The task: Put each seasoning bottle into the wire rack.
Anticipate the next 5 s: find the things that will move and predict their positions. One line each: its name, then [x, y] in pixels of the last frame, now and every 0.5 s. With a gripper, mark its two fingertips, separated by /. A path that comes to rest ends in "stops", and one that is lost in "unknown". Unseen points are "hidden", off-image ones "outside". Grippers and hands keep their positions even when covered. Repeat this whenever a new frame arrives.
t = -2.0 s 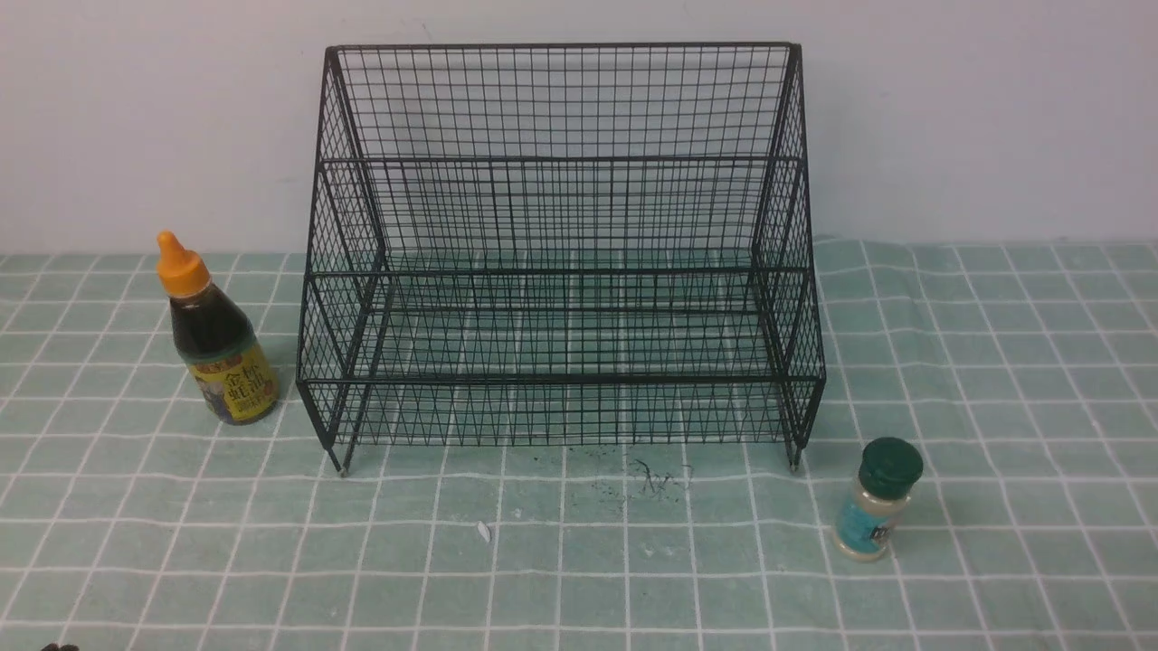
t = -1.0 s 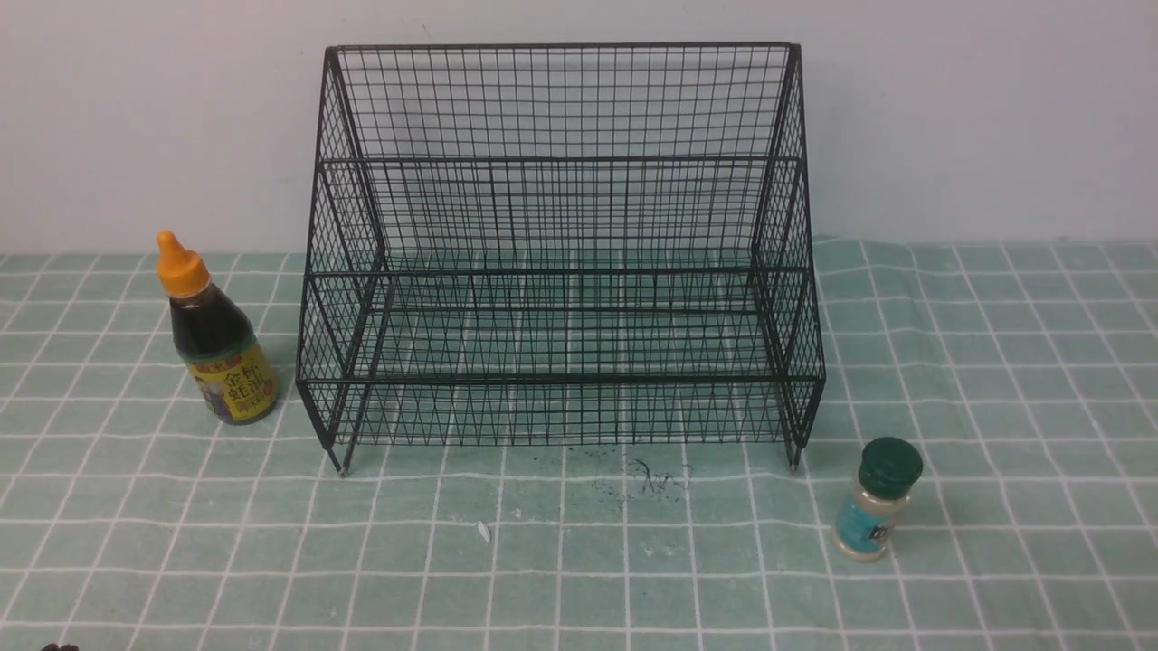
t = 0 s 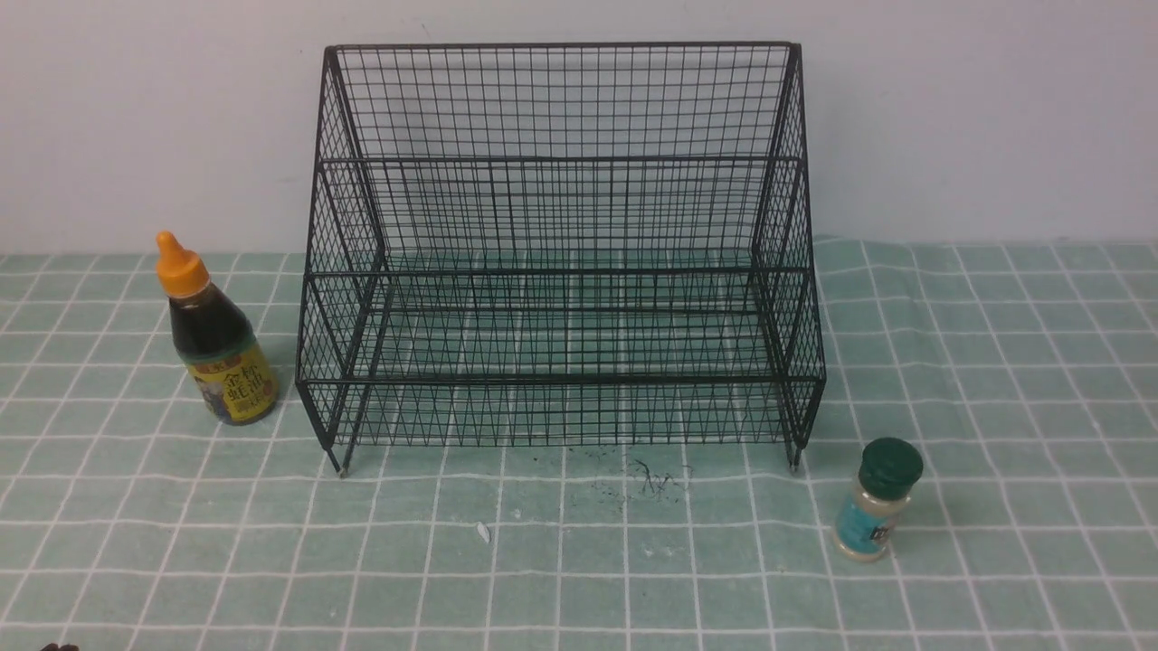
green-capped seasoning shaker: [878, 499] [878, 499] [878, 499] [883, 472] [762, 326] [711, 349] [705, 370] stops
robot's right gripper: outside [1023, 421]/[1075, 416] [846, 479]/[933, 458] [869, 475]/[918, 459] [727, 256]/[776, 237] [677, 341]/[720, 322] [672, 361]/[736, 334] outside outside outside outside

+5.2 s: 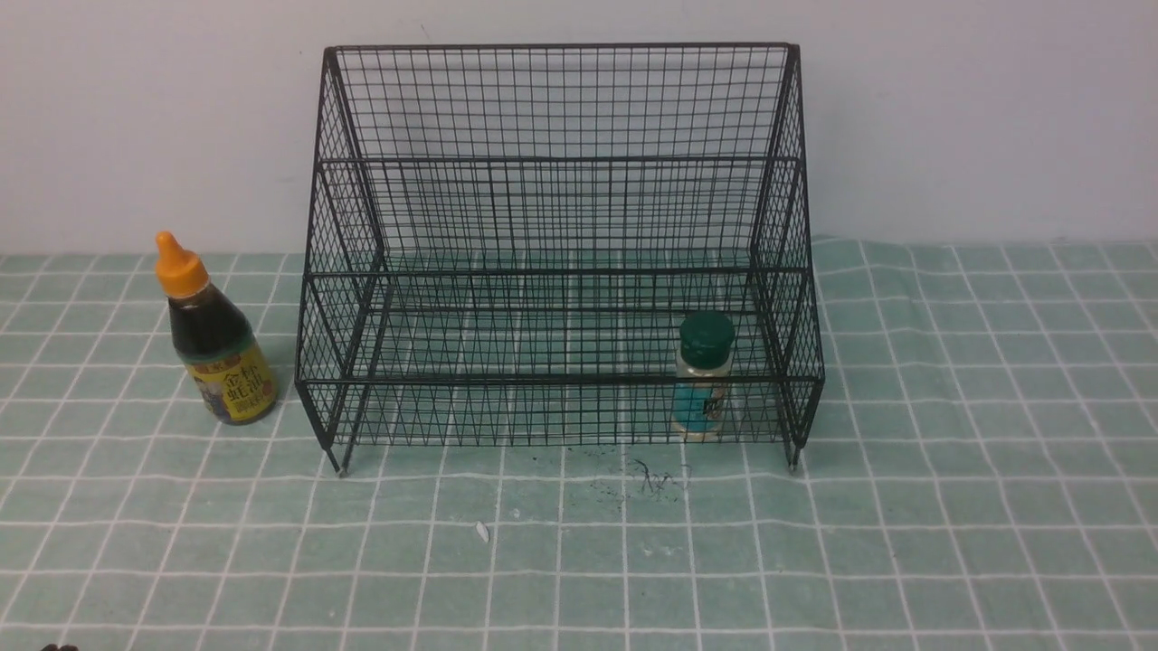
dark sauce bottle with orange cap: [217, 338] [217, 338] [217, 338] [217, 338] [217, 338] [217, 338] [217, 338] [217, 338] [211, 336] [208, 275] [328, 97]
robot's left gripper: outside outside outside outside outside outside [150, 311]/[150, 311] [143, 245]/[178, 247] [153, 276]/[241, 283] [110, 201]/[161, 204] outside

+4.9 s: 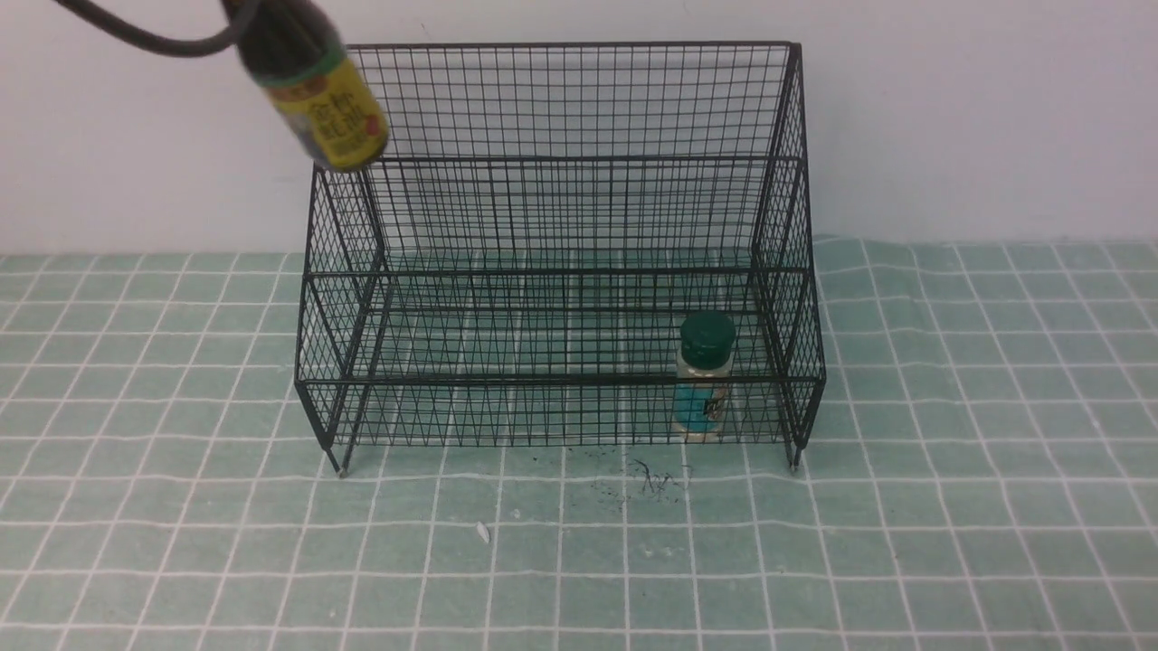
dark sauce bottle with orange cap: [304, 67] [381, 198] [389, 262] stops
robot's left gripper: outside [337, 109]/[380, 113] [357, 206]/[404, 214] outside outside outside outside [24, 598]/[24, 598] outside stops

